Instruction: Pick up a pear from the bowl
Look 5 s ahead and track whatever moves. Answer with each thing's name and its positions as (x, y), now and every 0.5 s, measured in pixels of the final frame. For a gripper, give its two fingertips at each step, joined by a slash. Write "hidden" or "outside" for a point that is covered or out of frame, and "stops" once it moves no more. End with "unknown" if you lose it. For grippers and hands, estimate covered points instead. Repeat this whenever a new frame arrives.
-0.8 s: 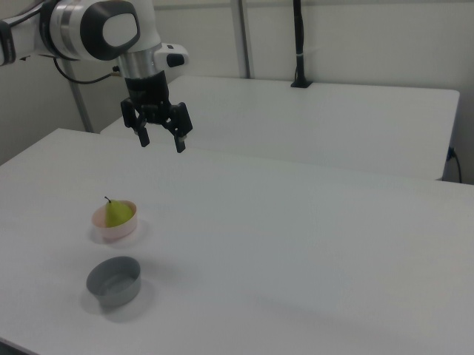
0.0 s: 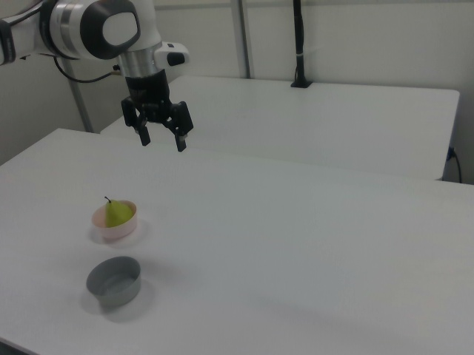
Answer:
gripper: (182, 148)/(149, 144) (183, 148)/(151, 143) (183, 152)/(148, 148) (166, 144)/(131, 141) (131, 154)/(98, 152) (129, 180)/(97, 181) (134, 200)/(103, 203) (132, 208)/(102, 211) (133, 216)/(104, 221) (132, 217)/(108, 220) (130, 218)/(109, 221)

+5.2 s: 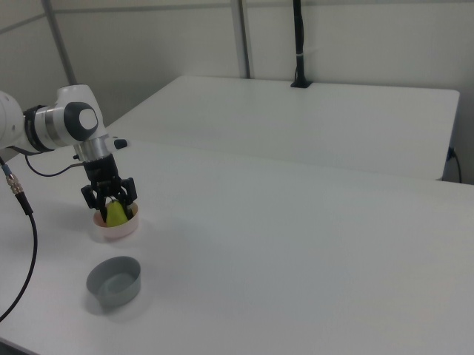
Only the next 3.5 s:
green pear: (116, 214) (128, 194) (140, 174) (154, 165) (169, 177) (174, 205) (177, 225) (179, 231)
gripper: (130, 218)/(109, 221) (136, 186)/(114, 188) (141, 163)/(117, 164) (173, 167)/(149, 166) (181, 182)/(157, 181) (183, 207)/(159, 207) (190, 228)/(167, 229) (198, 230)/(167, 232)

